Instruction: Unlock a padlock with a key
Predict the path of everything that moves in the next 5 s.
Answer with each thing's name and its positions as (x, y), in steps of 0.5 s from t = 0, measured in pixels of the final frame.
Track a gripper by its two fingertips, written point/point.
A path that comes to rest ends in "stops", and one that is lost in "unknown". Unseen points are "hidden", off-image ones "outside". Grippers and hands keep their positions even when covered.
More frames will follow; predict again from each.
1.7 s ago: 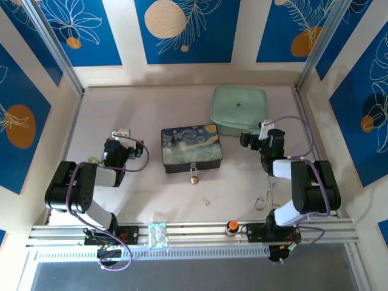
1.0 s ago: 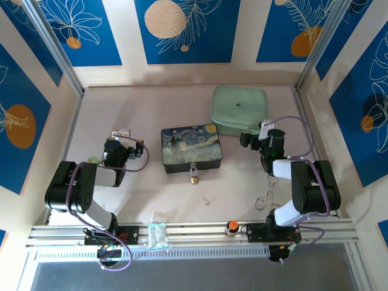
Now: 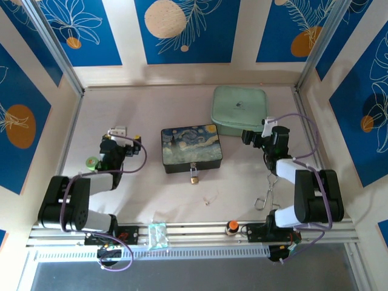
left gripper: (137, 136)/(139, 137) (140, 132)/(142, 133) (149, 139)/(151, 140) (168, 162)/(169, 164) (187, 186)/(187, 188) (191, 191)/(191, 194) (186, 190)/(186, 193) (183, 191)/(183, 193) (181, 192)/(181, 194) (189, 192)/(189, 194) (195, 191)/(195, 194)
right gripper: (244, 133)/(246, 131) (247, 133)/(249, 130) (241, 144)/(244, 140) (224, 172)/(225, 166) (207, 199)/(206, 192) (205, 205)/(204, 196) (203, 206)/(202, 196) (197, 206)/(195, 197) (198, 206)/(196, 197) (204, 206)/(201, 197) (208, 207)/(204, 198)

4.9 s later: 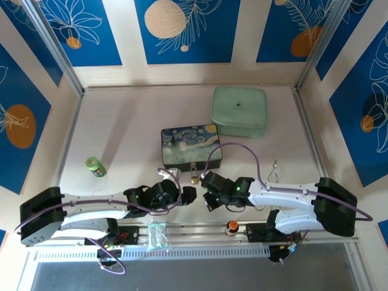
left gripper: (195, 192)/(195, 194) (193, 191)/(193, 193) (190, 190)/(191, 192) (188, 189)/(189, 191) (187, 189)/(187, 191) (186, 190)/(186, 193) (187, 190)/(187, 193) (191, 181)/(193, 188) (187, 171)/(186, 190) (184, 168)/(185, 186) (179, 170)/(181, 183)
right gripper: (209, 207)/(204, 198) (207, 206)/(203, 198) (205, 206)/(202, 198) (204, 206)/(201, 198) (205, 206)/(203, 200) (205, 205)/(204, 202) (206, 204)/(205, 202) (206, 195)/(206, 192) (192, 178)/(192, 176) (184, 182)/(184, 180) (182, 188)/(182, 185)

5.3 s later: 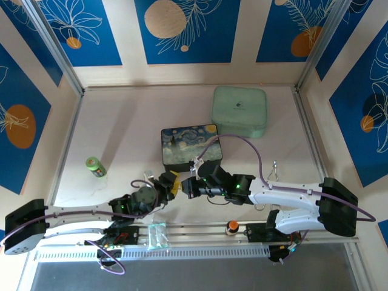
small metal key: (181, 189) (180, 189) (178, 187) (177, 182) (188, 181) hidden hidden hidden (207, 178) (209, 179) (209, 183)
left gripper: (179, 174)/(180, 184) (178, 179)/(179, 184) (176, 180)/(176, 181) (176, 173)/(177, 175) (190, 170)/(191, 173) (195, 169)/(195, 172) (195, 169)/(195, 171) (192, 169)/(196, 175) (195, 177)/(198, 181) stops
right gripper: (182, 187)/(182, 185) (183, 189)/(183, 185) (185, 186)/(191, 179) (189, 180)/(204, 168) (191, 184)/(196, 176) (190, 184)/(192, 179) (188, 184)/(190, 180) (194, 183)/(194, 181) (207, 183)/(208, 181) (209, 184)/(210, 182) (210, 187)/(210, 185)

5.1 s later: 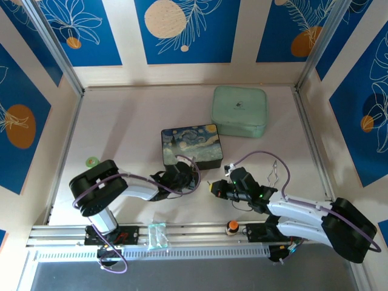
small metal key: (209, 184) (206, 184) (202, 180) (203, 177) (203, 174) (202, 170) (202, 166) (201, 163) stops
brass padlock: hidden hidden hidden (195, 163) (195, 162) (194, 159) (193, 155) stops
Starry Night tin box: (192, 149) (190, 148) (190, 146) (190, 144) (189, 142) (188, 142) (186, 142) (185, 141) (187, 141) stops
left gripper: (196, 177)/(197, 180) (196, 173)/(198, 177) (197, 168)/(199, 171) (198, 165)/(201, 168) (199, 162)/(201, 165) (198, 159)/(201, 162) (198, 155)/(200, 159) (197, 152)/(200, 156) stops
right gripper: (210, 188)/(210, 186) (206, 187)/(206, 184) (202, 183)/(203, 181) (203, 180)/(203, 178) (203, 177)/(204, 175) (202, 174)/(203, 171) (202, 170)/(202, 167) (201, 167)/(202, 164) stops

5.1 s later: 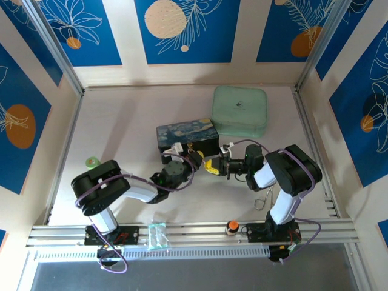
small metal key: (204, 162) (202, 157) (202, 154) (203, 153) (205, 157) (207, 161) (212, 174) (213, 179) (211, 181) (210, 184) (210, 185)
brass padlock: (194, 153) (192, 150) (192, 147) (191, 147) (193, 150) (195, 153) (203, 165) (205, 169) (204, 172) (204, 174) (204, 175)
Starry Night tin box: (188, 141) (186, 139) (185, 139) (183, 140) (186, 141) (190, 142) (198, 145) (200, 145) (200, 147) (201, 149) (202, 151)
left gripper: (200, 152)/(202, 156) (198, 148)/(201, 151) (198, 145)/(201, 148) (197, 144)/(201, 148) (200, 148)/(203, 152) (202, 152)/(205, 156) (207, 164)/(209, 168) (208, 168)/(211, 172) (207, 171)/(210, 175) (207, 174)/(209, 177) (206, 175)/(208, 178)
right gripper: (204, 165)/(205, 163) (203, 161)/(203, 159) (203, 157)/(204, 155) (203, 155)/(204, 153) (206, 160)/(206, 156) (208, 164)/(207, 159) (213, 171)/(213, 166) (220, 175)/(217, 168) (228, 175)/(225, 168) (225, 172)/(224, 166) (212, 188)/(213, 182)

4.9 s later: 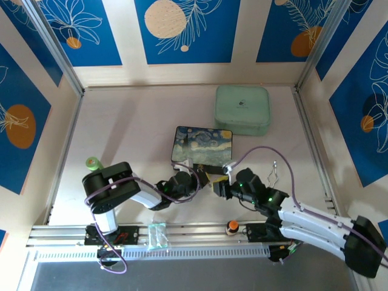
small metal key: (210, 185) (208, 186) hidden hidden hidden hidden (205, 190) (201, 192) hidden hidden hidden
Starry Night tin box: (202, 150) (202, 152) (201, 152) (200, 150) (202, 150) (202, 152) (201, 152) (198, 152) (196, 152) (190, 152) (180, 152)
left gripper: (207, 175)/(209, 178) (204, 175)/(206, 179) (204, 175)/(206, 179) (205, 173)/(207, 176) (206, 174)/(208, 178) (203, 177)/(206, 181) (201, 178)/(203, 182) (199, 180)/(201, 184) (197, 181)/(198, 184) (198, 179)/(199, 183) (202, 177)/(203, 181)
right gripper: (213, 187)/(213, 181) (206, 191)/(209, 185) (204, 189)/(207, 186) (206, 187)/(207, 183) (206, 187)/(208, 184) (205, 189)/(206, 186) (207, 186)/(208, 182) (213, 181)/(214, 176) (215, 178)/(216, 173) (219, 174)/(219, 168) (223, 169)/(224, 162)

